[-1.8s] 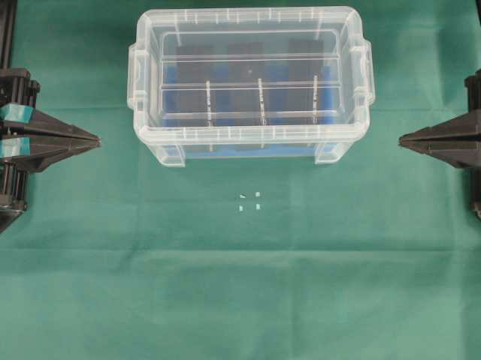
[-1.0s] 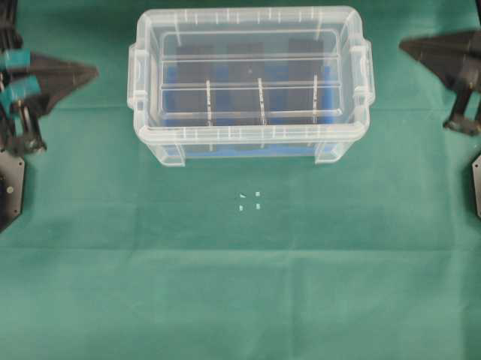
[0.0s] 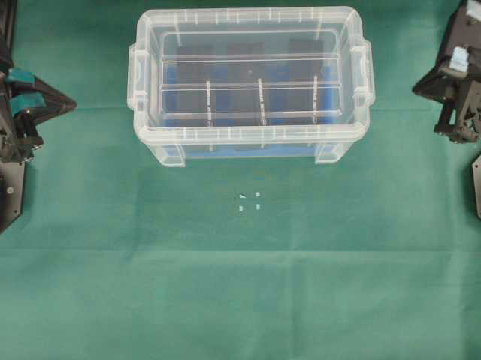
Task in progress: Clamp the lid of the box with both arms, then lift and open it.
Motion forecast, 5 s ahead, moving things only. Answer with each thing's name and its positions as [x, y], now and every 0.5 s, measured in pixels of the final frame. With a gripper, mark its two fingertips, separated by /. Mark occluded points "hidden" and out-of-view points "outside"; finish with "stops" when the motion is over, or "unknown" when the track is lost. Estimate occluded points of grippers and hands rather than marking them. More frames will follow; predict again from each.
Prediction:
robot's left gripper: [72, 103]/[72, 103] [64, 109]/[64, 110] [56, 118]/[56, 119] [69, 117]/[70, 118] [130, 99]/[130, 100] [139, 94]/[139, 94] [139, 94]/[139, 94] [135, 94]/[135, 95] [132, 89]/[132, 90] [129, 86]/[129, 87] [126, 94]/[126, 95]
robot's right gripper: [419, 87]/[420, 85] [421, 89]/[422, 87] [425, 84]/[426, 82] [415, 82]/[415, 80] [385, 77]/[386, 75] [366, 72]/[366, 70] [364, 74]/[364, 71] [361, 73]/[362, 71] [363, 70]/[364, 68] [370, 57]/[370, 55] [371, 66]/[371, 64]

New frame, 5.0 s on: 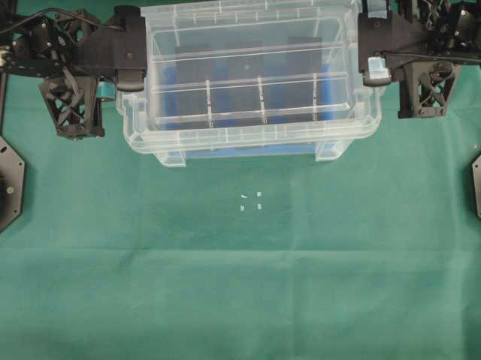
clear plastic lid: [247, 68] [245, 97] [247, 151] [248, 184] [249, 211] [251, 230] [251, 239] stops
robot's left gripper: [126, 94]/[126, 94] [120, 123]/[120, 124] [118, 171]/[118, 172] [118, 207]/[118, 208] [120, 223]/[120, 224] [131, 247]/[131, 248] [141, 250]/[141, 251] [142, 249]/[142, 250] [119, 246]/[119, 246] [104, 244]/[104, 244] [115, 279]/[115, 279]
robot's right gripper: [371, 66]/[371, 64] [369, 93]/[370, 91] [371, 144]/[371, 141] [378, 193]/[378, 191] [374, 203]/[374, 201] [361, 224]/[361, 222] [360, 235]/[360, 233] [355, 237]/[355, 235] [377, 231]/[377, 229] [391, 229]/[391, 227] [376, 251]/[376, 248]

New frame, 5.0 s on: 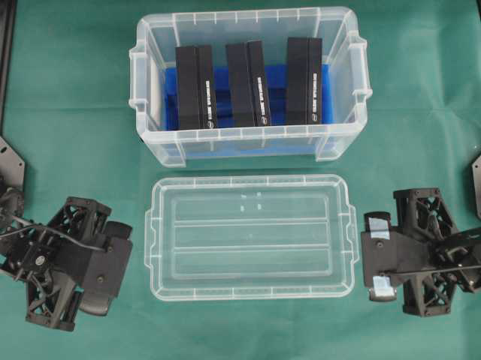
robot's left gripper: [115, 278]/[115, 278] [132, 291]/[132, 291] [151, 192]/[150, 193] [113, 42]/[114, 43] [97, 30]/[98, 31] [100, 44]/[100, 45] [101, 49]/[101, 50] [116, 102]/[116, 103] [124, 114]/[124, 115] stops
robot's right gripper: [376, 250]/[376, 248] [357, 245]/[357, 243] [371, 128]/[371, 124] outside outside outside outside [383, 51]/[384, 49] [373, 78]/[373, 76] [371, 83]/[371, 81] [370, 84]/[371, 82]

